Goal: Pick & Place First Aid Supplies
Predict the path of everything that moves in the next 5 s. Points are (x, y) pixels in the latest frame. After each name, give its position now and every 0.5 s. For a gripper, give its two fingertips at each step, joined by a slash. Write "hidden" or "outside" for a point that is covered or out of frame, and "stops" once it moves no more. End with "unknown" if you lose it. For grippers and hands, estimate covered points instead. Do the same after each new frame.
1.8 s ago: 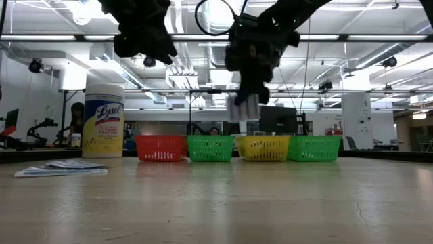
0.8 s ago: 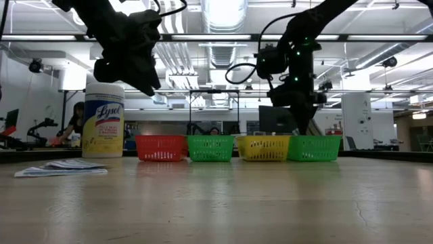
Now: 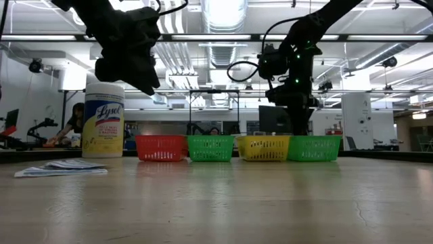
striped white bandage packet: (60, 172) (60, 172) (60, 172) (60, 172) (60, 172) (60, 172) (57, 172) (55, 171) (44, 173) (41, 174) (40, 174)
robot's left gripper: (153, 92)/(158, 86) (102, 121)/(104, 117) (72, 147)/(67, 143) (45, 152)/(45, 143) (37, 162)/(41, 157) (35, 178)/(40, 176) (18, 200)/(20, 202) (22, 190)/(22, 190) (31, 119)/(31, 119) (21, 134)/(22, 133) (12, 146)/(18, 139)
robot's right gripper: (297, 136)/(299, 135) (288, 103)/(291, 104) (285, 64)/(287, 67) (281, 72)/(283, 74) (279, 81)/(280, 82) (274, 78)/(276, 80) stops

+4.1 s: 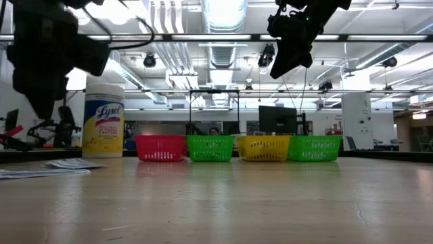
striped white bandage packet: (41, 174) (41, 174) (40, 174) (39, 174) (37, 174) (38, 174) (53, 174) (83, 151) (143, 98) (172, 70) (189, 54)
robot's left gripper: (41, 113)/(41, 113) (22, 135)/(23, 134) (7, 152)/(15, 146) outside/(7, 180) outside (4, 183)/(4, 183) (29, 171)/(29, 171) (61, 152)/(61, 152) (123, 103)/(123, 103) (159, 78)/(159, 78) (174, 58)/(174, 58)
robot's right gripper: (272, 76)/(273, 78) (272, 76)/(273, 78) (272, 76)/(273, 78) (269, 75)/(270, 76) (268, 74)/(270, 76) (268, 74)/(269, 75) (268, 74)/(269, 75) (267, 71)/(268, 74) (252, 54)/(252, 58) (243, 38)/(244, 54) (212, 40)/(215, 62)

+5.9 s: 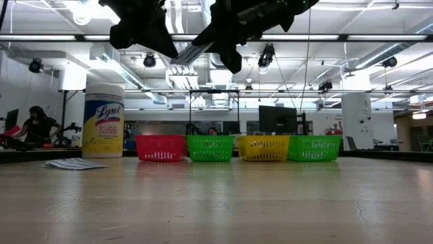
striped white bandage packet: (192, 53) (196, 58) (233, 97) (292, 117) (301, 127) (302, 135) hidden hidden hidden hidden hidden
striped white bandage packet: (76, 163) (76, 163) (76, 163) (76, 163) (76, 163) (76, 163) (76, 163) (76, 163) (76, 163) (79, 164) (89, 165)
stack of striped bandage packets: (73, 165) (73, 165) (73, 165) (73, 165) (73, 165) (73, 165) (73, 165) (73, 165) (73, 165) (75, 166) (84, 166)
robot's left gripper: (177, 55)/(177, 55) (177, 55)/(178, 54) (156, 56)/(162, 51) (127, 85)/(134, 82) (114, 106)/(121, 104) (114, 107)/(121, 104) (95, 126)/(101, 125) (68, 147)/(68, 148) (79, 146)/(86, 143) (85, 170)/(92, 168) (109, 159)/(117, 155)
robot's right gripper: (193, 43)/(194, 49) (196, 49)/(196, 49) (226, 86)/(226, 86) (288, 112)/(288, 112) (297, 123)/(297, 123) (298, 126)/(298, 127) (298, 109)/(300, 109) (293, 94)/(294, 97) (285, 92)/(287, 95) stops

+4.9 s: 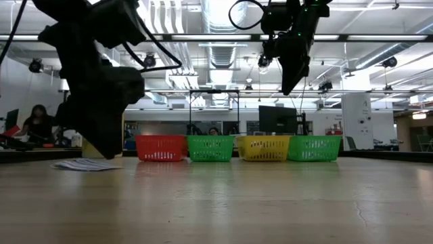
striped white bandage packet: (89, 165) (92, 165) (97, 165) (102, 165) (109, 165) (114, 166) (118, 166) (122, 166) (141, 167) (171, 166) (175, 167)
stack of striped bandage packets: (84, 166) (87, 166) (92, 167) (97, 167) (104, 167) (109, 168) (113, 168) (116, 168) (135, 169) (165, 168) (168, 168)
robot's left gripper: (109, 159)/(116, 155) (106, 161)/(114, 157) (108, 174)/(116, 170) (121, 170)/(129, 166) (133, 167)/(141, 162) (141, 169)/(150, 163) (144, 167)/(153, 161) (144, 177)/(153, 170) (169, 172)/(178, 162) (211, 165)/(219, 156) (176, 139)/(183, 133)

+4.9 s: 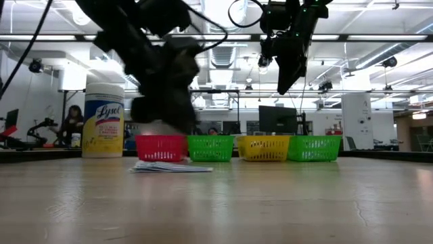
striped white bandage packet: (175, 167) (175, 167) (175, 166) (176, 166) (176, 165) (177, 165) (188, 161) (202, 138) (212, 101) (219, 69) (218, 69)
robot's left gripper: (197, 131)/(204, 122) (158, 151)/(163, 148) (161, 160)/(164, 159) (163, 158)/(166, 156) (158, 173)/(160, 173) (161, 173)/(161, 173) (173, 150)/(173, 150) (183, 135)/(183, 135) (193, 82)/(193, 82) (198, 61)/(198, 61) (200, 58)/(200, 58)
robot's right gripper: (280, 92)/(281, 94) (279, 92)/(281, 94) (278, 92)/(280, 94) (277, 91)/(278, 93) (273, 90)/(275, 92) (271, 90)/(273, 92) (271, 90)/(273, 92) (269, 83)/(270, 88) (257, 69)/(257, 76) (244, 50)/(242, 67) (240, 49)/(239, 70)

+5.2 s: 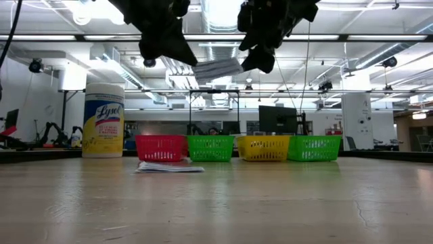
striped white bandage packet: (217, 69) (222, 64) (226, 60) (226, 63) (261, 90) (297, 118) (306, 126) (305, 133) hidden hidden hidden
robot's left gripper: (197, 61)/(197, 61) (200, 59)/(200, 59) (203, 55)/(203, 55) (204, 54)/(204, 54) (189, 59)/(193, 53) (158, 96)/(163, 89) (152, 105)/(157, 98) (152, 104)/(157, 98) (152, 104)/(157, 97) (148, 99)/(147, 93) (141, 129)/(138, 125)
robot's right gripper: (241, 49)/(240, 69) (238, 51)/(237, 71) (234, 53)/(233, 66) (231, 59)/(231, 59) (254, 90)/(254, 90) (301, 112)/(301, 112) (308, 121)/(308, 121) (307, 127)/(307, 127) (308, 123)/(307, 121) (286, 72)/(284, 82) (267, 30)/(260, 42)

